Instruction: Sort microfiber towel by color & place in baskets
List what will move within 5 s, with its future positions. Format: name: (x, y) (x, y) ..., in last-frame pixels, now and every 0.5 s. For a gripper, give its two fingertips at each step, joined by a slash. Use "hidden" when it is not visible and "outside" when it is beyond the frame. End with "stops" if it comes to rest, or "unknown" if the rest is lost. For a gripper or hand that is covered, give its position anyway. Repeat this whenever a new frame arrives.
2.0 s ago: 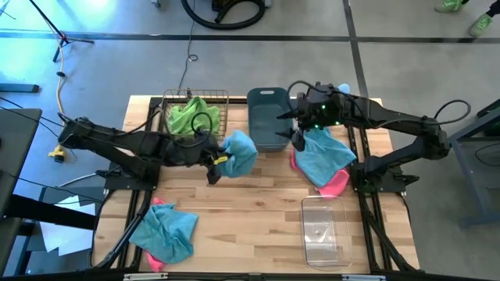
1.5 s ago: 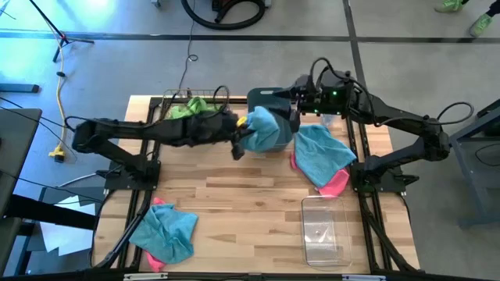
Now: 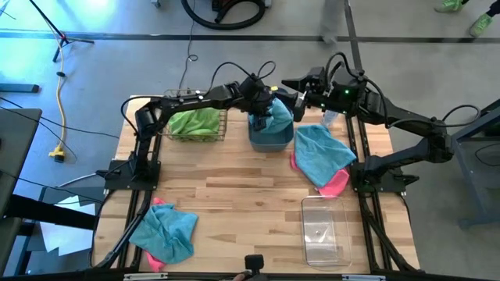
robot's left gripper: (269, 114)/(269, 114) (272, 115)/(272, 116) (270, 115)/(270, 118) (269, 111)/(271, 123) (264, 107)/(267, 119) (258, 120)/(260, 132) (230, 144)/(232, 157) (186, 183)/(178, 197) (172, 224)/(164, 236) (171, 236)/(163, 248) (171, 232)/(166, 240)
robot's right gripper: (276, 93)/(282, 83) (276, 94)/(282, 84) (276, 94)/(282, 85) (276, 94)/(282, 85) (276, 95)/(282, 85) (276, 96)/(283, 85) (278, 96)/(284, 85) (278, 99)/(285, 89) (281, 108)/(288, 98) (284, 114)/(291, 103) (284, 113)/(291, 103)

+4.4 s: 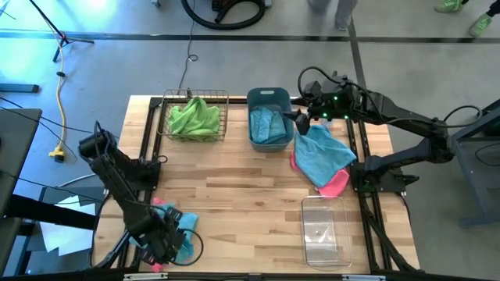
blue microfiber towel: (166, 233) (166, 230) (166, 229) (166, 226) (194, 209) (226, 189) (220, 189) (222, 188) (225, 188) stops
robot's left gripper: (171, 234)/(163, 246) (171, 231)/(165, 242) (170, 238)/(170, 238) (166, 231)/(166, 231) (201, 200)/(201, 200) (207, 180)/(207, 180) (194, 201)/(194, 201) (223, 179)/(223, 179) (225, 176)/(226, 182) (218, 174)/(219, 189) (220, 183)/(219, 198)

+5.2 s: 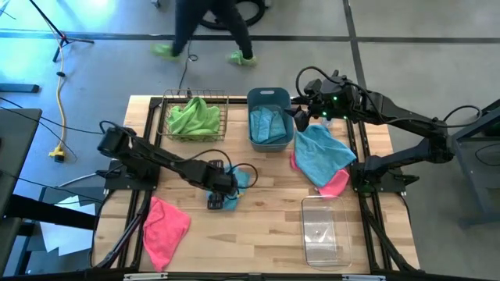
blue microfiber towel: (227, 187) (228, 186) (227, 186) (223, 182) (220, 179) (238, 158) (261, 131) (276, 112) (274, 114) (273, 120) (272, 120)
robot's left gripper: (222, 179)/(222, 194) (222, 180)/(222, 194) (221, 188)/(221, 189) (217, 183)/(217, 183) (213, 179)/(213, 179) (233, 164)/(233, 164) (262, 131)/(262, 131) (271, 109)/(271, 109) (271, 107)/(271, 107) (269, 122)/(269, 122) (271, 118)/(271, 121)
robot's right gripper: (285, 110)/(293, 101) (286, 111)/(294, 102) (286, 112)/(294, 102) (286, 112)/(294, 102) (287, 109)/(296, 100) (286, 99)/(296, 92) (293, 85)/(304, 76) (296, 80)/(307, 71) stops

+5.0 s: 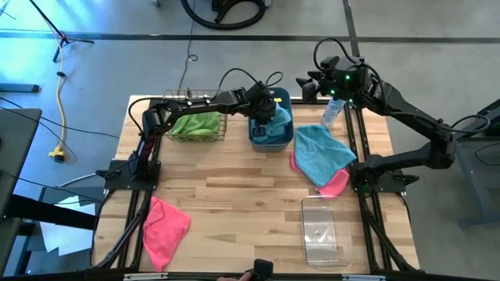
blue microfiber towel: (322, 155) (322, 155) (322, 155) (322, 155) (322, 155) (322, 155) (322, 155) (322, 155) (322, 155) (320, 153) (310, 147)
robot's left gripper: (271, 118)/(271, 121) (268, 113)/(268, 125) (270, 104)/(271, 117) (258, 101)/(262, 113) (243, 108)/(247, 119) (237, 107)/(240, 120) stops
robot's right gripper: (297, 80)/(307, 74) (297, 81)/(308, 75) (298, 83)/(308, 77) (303, 111)/(314, 106) (311, 144)/(322, 139) (312, 149)/(323, 146) (312, 152)/(323, 148) (314, 153)/(322, 149) (321, 153)/(321, 153) (322, 145)/(322, 145) (315, 131)/(315, 131)

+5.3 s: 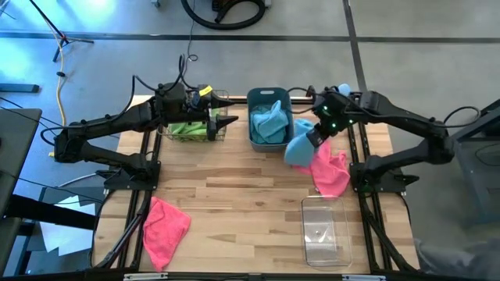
blue microfiber towel: (303, 144) (284, 177) (275, 186) (277, 189) (278, 193) (278, 193) (278, 193) (278, 193) (279, 196) stops
robot's right gripper: (313, 136)/(313, 136) (291, 161)/(291, 161) (284, 177)/(284, 177) (277, 179)/(277, 179) (272, 184)/(273, 175) (276, 186)/(278, 170) (284, 190)/(284, 173) (274, 183)/(274, 166) (273, 193)/(272, 177) (276, 198)/(274, 182) (275, 195)/(274, 184)

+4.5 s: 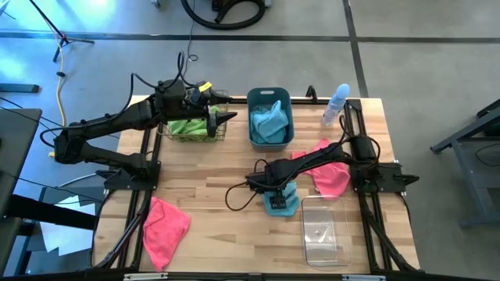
blue microfiber towel: (280, 197) (280, 197) (280, 194) (280, 180) (277, 161) (273, 142) (269, 123) stops
robot's left gripper: (233, 100)/(236, 113) (233, 100)/(236, 113) (232, 99)/(236, 112) (219, 85)/(224, 99) (217, 81)/(222, 96) (217, 79)/(222, 93) (216, 78)/(222, 92) (216, 78)/(222, 92) (216, 78)/(222, 92) (216, 78)/(222, 92) (206, 78)/(212, 92)
robot's right gripper: (276, 198)/(274, 182) (275, 195)/(274, 184) (274, 188)/(274, 188) (276, 180)/(276, 180) (269, 157)/(270, 156) (263, 101)/(264, 101) (266, 113)/(267, 112) (269, 125)/(269, 125) (268, 128)/(269, 125) (269, 127)/(271, 116) (262, 118)/(265, 105)

